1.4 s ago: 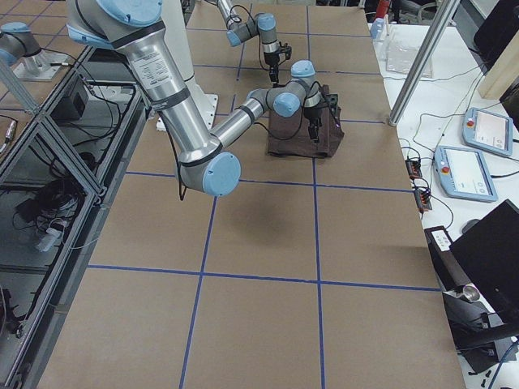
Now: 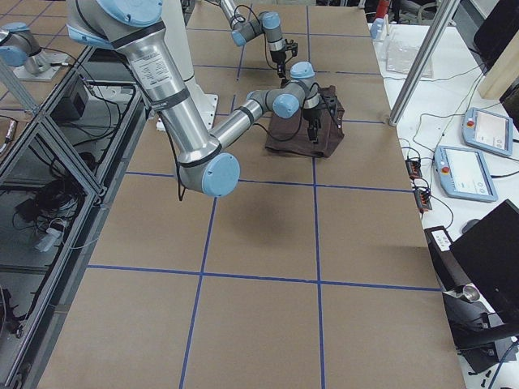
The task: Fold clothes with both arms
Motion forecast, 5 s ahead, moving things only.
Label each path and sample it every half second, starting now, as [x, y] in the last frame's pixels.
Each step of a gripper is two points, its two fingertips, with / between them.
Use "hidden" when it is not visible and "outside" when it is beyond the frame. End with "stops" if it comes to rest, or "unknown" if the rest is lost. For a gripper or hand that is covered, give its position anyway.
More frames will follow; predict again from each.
dark brown shirt: [305, 122] [316, 114] [328, 106] [337, 100] stops
robot's left gripper: [284, 84]/[284, 84] [314, 70]/[314, 70] [344, 68]/[344, 69] [348, 61]/[346, 66] [336, 54]/[333, 63] stops
robot's right gripper: [319, 129]/[316, 144] [319, 128]/[316, 142] [316, 121]/[314, 136] [310, 112]/[308, 128] [319, 105]/[316, 117] [319, 113]/[317, 122] [320, 120]/[318, 127] [320, 122]/[319, 128] stops

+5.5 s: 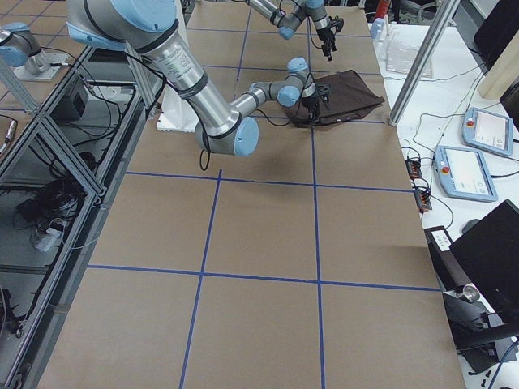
dark brown shirt: [335, 99] [317, 117] [310, 122] [303, 126] [298, 130] stops
robot's right gripper: [318, 124]/[318, 124] [293, 138]/[293, 138] [267, 147]/[267, 147] [261, 133]/[261, 142] [248, 123]/[250, 134] [249, 130]/[252, 135] stops

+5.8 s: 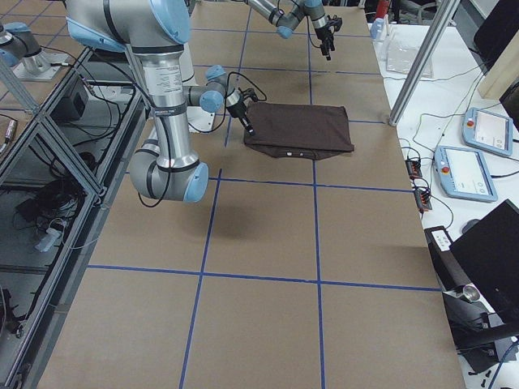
robot's left gripper: [332, 53]/[328, 62] [332, 53]/[328, 62] [332, 53]/[328, 62] [332, 53]/[328, 62] [328, 57]/[325, 64] [306, 71]/[304, 75] [273, 83]/[274, 85] [256, 96]/[258, 98] [252, 100]/[253, 102] stops
robot's right gripper: [254, 136]/[254, 136] [249, 145]/[249, 145] [242, 148]/[242, 148] [239, 136]/[240, 142] [242, 115]/[243, 129] [246, 102]/[244, 119] [248, 96]/[243, 115] stops

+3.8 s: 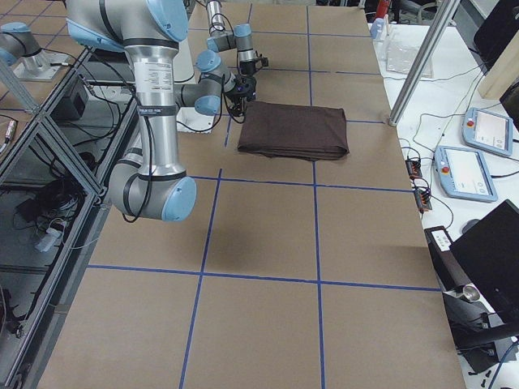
robot's right gripper: [251, 96]/[244, 115] [251, 96]/[245, 115] [251, 97]/[245, 116] [252, 98]/[245, 117] [255, 108]/[247, 125] [255, 119]/[245, 133] [254, 130]/[243, 143] [252, 134]/[242, 147] [252, 136]/[241, 149] [252, 137]/[242, 148] [251, 139]/[245, 145]

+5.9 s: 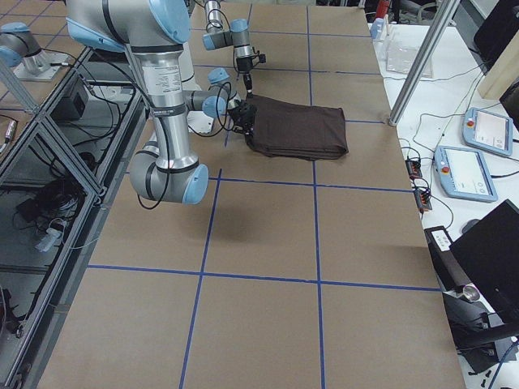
dark brown shirt: [294, 129] [285, 119] [274, 112] [272, 110] [276, 111] stops
robot's left gripper: [250, 99]/[250, 99] [244, 76]/[245, 76] [237, 56]/[237, 56] [260, 65]/[260, 65] [275, 74]/[275, 74] [278, 78]/[278, 78] [279, 80]/[280, 81] [288, 70]/[289, 77] [286, 71]/[285, 80] [275, 80]/[274, 88] [270, 91]/[270, 93]
robot's right gripper: [252, 136]/[251, 136] [248, 111]/[247, 112] [242, 99]/[241, 100] [262, 101]/[262, 102] [280, 107]/[279, 108] [287, 112]/[287, 113] [293, 113]/[288, 119] [295, 102]/[287, 116] [290, 100]/[283, 114] stops

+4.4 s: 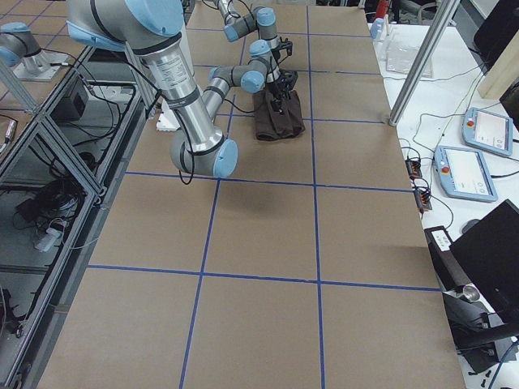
robot's left gripper: [277, 78]/[276, 86] [270, 89]/[270, 93] [270, 92]/[270, 93] [269, 89]/[269, 93] [267, 90]/[267, 93] [264, 92]/[264, 94] [264, 91]/[264, 91] [283, 81]/[283, 81] [296, 82]/[296, 83] [305, 66]/[303, 74] [304, 60]/[302, 69]
robot's right gripper: [289, 100]/[283, 114] [289, 101]/[283, 115] [289, 102]/[283, 116] [289, 102]/[283, 116] [288, 103]/[283, 117] [288, 103]/[283, 117] [288, 103]/[283, 117] [288, 104]/[282, 118] [288, 104]/[282, 118] [283, 103]/[279, 117] [275, 111]/[273, 121]

